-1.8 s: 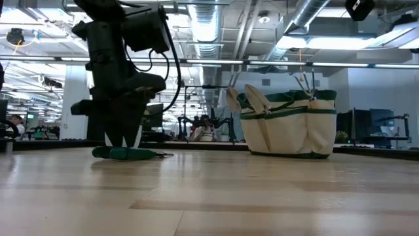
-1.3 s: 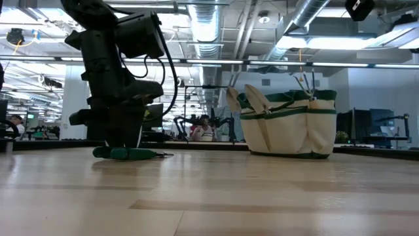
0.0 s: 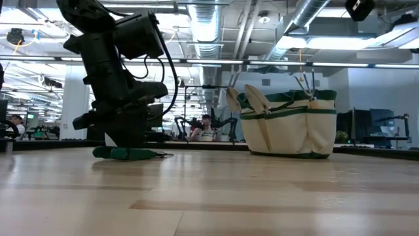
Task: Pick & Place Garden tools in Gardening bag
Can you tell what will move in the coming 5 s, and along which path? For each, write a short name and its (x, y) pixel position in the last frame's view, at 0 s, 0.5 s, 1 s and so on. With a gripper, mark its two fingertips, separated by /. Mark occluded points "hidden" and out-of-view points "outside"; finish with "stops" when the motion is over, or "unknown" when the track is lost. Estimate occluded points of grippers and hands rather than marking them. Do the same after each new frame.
green pruning shears: (130, 153) (131, 149) (141, 130) (158, 101) (192, 47) (210, 33) (214, 34) (215, 31) (215, 29) (216, 26) (225, 30)
robot's left gripper: (130, 158)/(138, 156) (133, 157)/(135, 157) (137, 156)/(139, 155) (159, 108)/(161, 107) (192, 42)/(193, 42) (209, 34)/(209, 34) (211, 32)/(212, 32) (214, 29)/(215, 29) (212, 29)/(213, 29) (211, 28)/(215, 27) (205, 20)/(215, 15)
robot's right gripper: outside outside outside outside outside outside/(262, 16) (233, 4)/(235, 24) (215, 6)/(217, 23) (212, 13)/(213, 20) (213, 19)/(213, 19) (217, 19)/(217, 20)

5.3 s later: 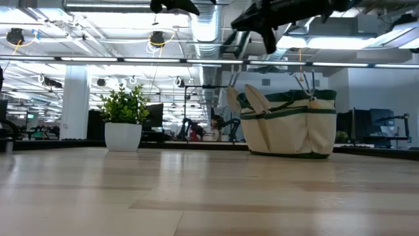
green pruning shears: (237, 39) (256, 60) (274, 80) (279, 89) (284, 80) (302, 79) hidden hidden hidden hidden hidden
beige and green gardening bag: (289, 124) (289, 124) (289, 124) (299, 124) (299, 125) (298, 125) (295, 125) (292, 125) stops
robot's left gripper: (199, 13)/(214, 2) (199, 11)/(214, 0) (199, 12)/(214, 1) (199, 12)/(214, 1) (199, 12)/(214, 1) (199, 12)/(214, 1) (199, 13)/(214, 2) (199, 13)/(214, 3) (199, 13)/(214, 3) (208, 9)/(217, 2) outside
robot's right gripper: (230, 26)/(230, 26) (260, 51)/(260, 51) (258, 79)/(259, 79) (262, 95)/(262, 95) (265, 78)/(265, 78) (282, 82)/(282, 82) (279, 104)/(279, 104) (273, 103)/(274, 104) (274, 63)/(275, 66) (296, 15)/(295, 15) outside

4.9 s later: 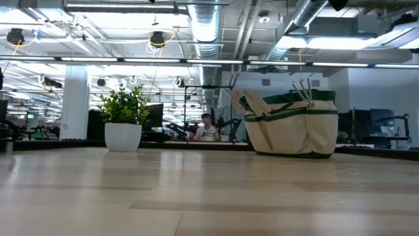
robot's left gripper: outside outside outside outside outside outside outside outside (111, 14)/(111, 14) stops
robot's right gripper: (309, 0)/(309, 0) outside outside outside outside outside outside outside outside outside outside

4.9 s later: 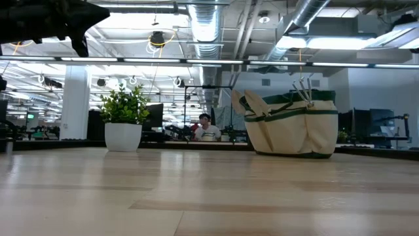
robot's left gripper: (111, 14)/(111, 14) (111, 15)/(111, 14) (112, 19)/(112, 19) (115, 36)/(115, 35) (115, 37)/(115, 37) (115, 37)/(115, 37) stops
robot's right gripper: outside outside outside (325, 39)/(325, 39) (321, 51)/(321, 51) (321, 65)/(321, 65) (323, 62)/(323, 62) (319, 72)/(319, 72) stops

